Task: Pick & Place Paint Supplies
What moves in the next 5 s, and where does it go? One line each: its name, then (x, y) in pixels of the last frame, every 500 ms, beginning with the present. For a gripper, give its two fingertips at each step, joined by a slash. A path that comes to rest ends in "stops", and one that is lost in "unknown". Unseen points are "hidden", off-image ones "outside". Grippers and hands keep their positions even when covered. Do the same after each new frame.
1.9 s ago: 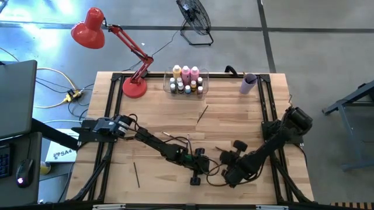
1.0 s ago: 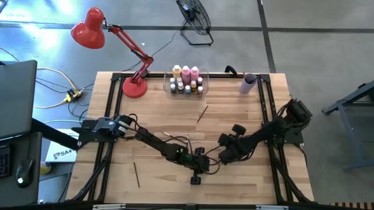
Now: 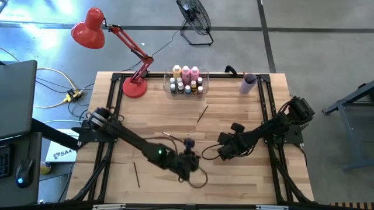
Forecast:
robot's left gripper: (201, 158)/(201, 158) (191, 141)/(191, 141) (178, 127)/(178, 127) (171, 124)/(171, 124) (171, 129)/(171, 129) stops
robot's right gripper: (226, 139)/(226, 139) (226, 140)/(226, 140) (223, 140)/(223, 140) (222, 137)/(222, 137) (238, 147)/(238, 147) (247, 148)/(247, 148) (239, 150)/(241, 145) (242, 151)/(244, 146) (242, 152)/(243, 147) (241, 151)/(242, 149) (241, 150)/(241, 150)

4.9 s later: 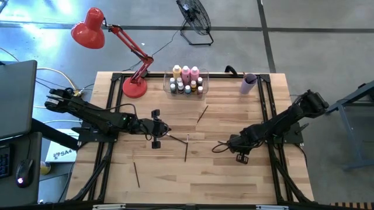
thin black paintbrush: (230, 146) (227, 140) (219, 136) (219, 133) (216, 131) (208, 132) (202, 137) (200, 139) stops
robot's left gripper: (171, 130)/(171, 130) (171, 130)/(171, 130) (172, 130)/(172, 131) (179, 125)/(180, 131) (189, 124)/(190, 128) (191, 127)/(192, 129) (190, 131)/(192, 132) (196, 135)/(197, 135) (196, 137)/(197, 138) (197, 139)/(198, 140) (198, 142)/(199, 143)
robot's right gripper: (241, 150)/(241, 150) (238, 146)/(238, 146) (226, 142)/(226, 142) (226, 141)/(226, 141) (222, 129)/(222, 129) (216, 128)/(216, 128) (213, 129)/(213, 129) (210, 132)/(210, 132) stops

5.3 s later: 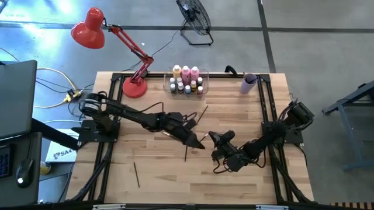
thin black paintbrush: (201, 141) (201, 141) (201, 142) (200, 142) (200, 143) (200, 141) (200, 139) (193, 135) (182, 130) (181, 121) (182, 106)
robot's left gripper: (203, 148)/(205, 148) (203, 149)/(205, 150) (203, 148)/(204, 148) (203, 146)/(203, 146) (202, 148)/(202, 148) (202, 144)/(202, 144) (200, 145)/(200, 145) (199, 132)/(199, 132) (187, 129)/(187, 129) (186, 122)/(186, 122) (186, 107)/(186, 107)
robot's right gripper: (209, 132)/(209, 132) (210, 132)/(210, 132) (210, 133)/(210, 133) (210, 132)/(210, 132) (211, 134)/(211, 134) (215, 134)/(215, 134) (216, 135)/(218, 133) (219, 129)/(222, 127) (217, 127)/(218, 124) (216, 129)/(216, 125) (215, 125)/(216, 122)

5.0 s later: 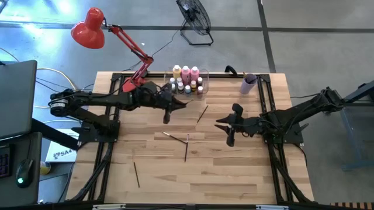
robot's right gripper: (215, 125)/(216, 122) (211, 117)/(212, 115) (206, 111)/(207, 109) (201, 113)/(202, 110) (201, 113)/(201, 107) (196, 110)/(197, 104) (195, 106)/(197, 99) (192, 105)/(194, 99) (190, 105)/(191, 99) (191, 102)/(191, 100) (191, 102)/(191, 102)

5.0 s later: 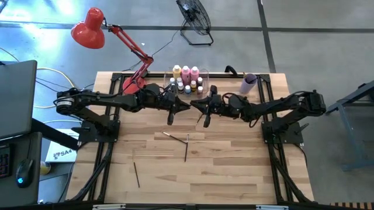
thin black paintbrush: (186, 107) (194, 104) (220, 89) (248, 78) hidden hidden hidden hidden hidden hidden (247, 80)
robot's left gripper: (191, 107)/(190, 108) (191, 103)/(191, 107) (191, 100)/(191, 108) (191, 102)/(190, 110) (190, 103)/(190, 111) (190, 103)/(190, 111) (190, 103)/(189, 111) (190, 102)/(190, 110) (189, 102)/(189, 110) (175, 106)/(175, 113) (179, 108)/(179, 115)
robot's right gripper: (191, 102)/(191, 102) (194, 102)/(194, 102) (216, 86)/(216, 86) (247, 67)/(247, 67) (254, 69)/(254, 69) (248, 70)/(248, 70) (246, 72)/(248, 71) (240, 74)/(244, 71) (246, 69)/(250, 67) (222, 110)/(222, 106) (217, 118)/(217, 114)

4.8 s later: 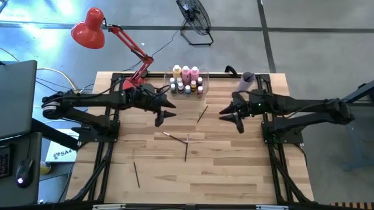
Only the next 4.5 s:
robot's left gripper: (176, 108)/(176, 115) (180, 110)/(180, 117) (180, 108)/(180, 115) (169, 106)/(169, 113) (160, 109)/(161, 116) stops
robot's right gripper: (219, 117)/(219, 113) (212, 116)/(213, 112) (203, 110)/(204, 106) (201, 115)/(202, 112) (201, 111)/(203, 108) (201, 111)/(202, 107) (201, 111)/(202, 108) (201, 111)/(202, 108) (201, 117)/(201, 113) (200, 116)/(199, 111)

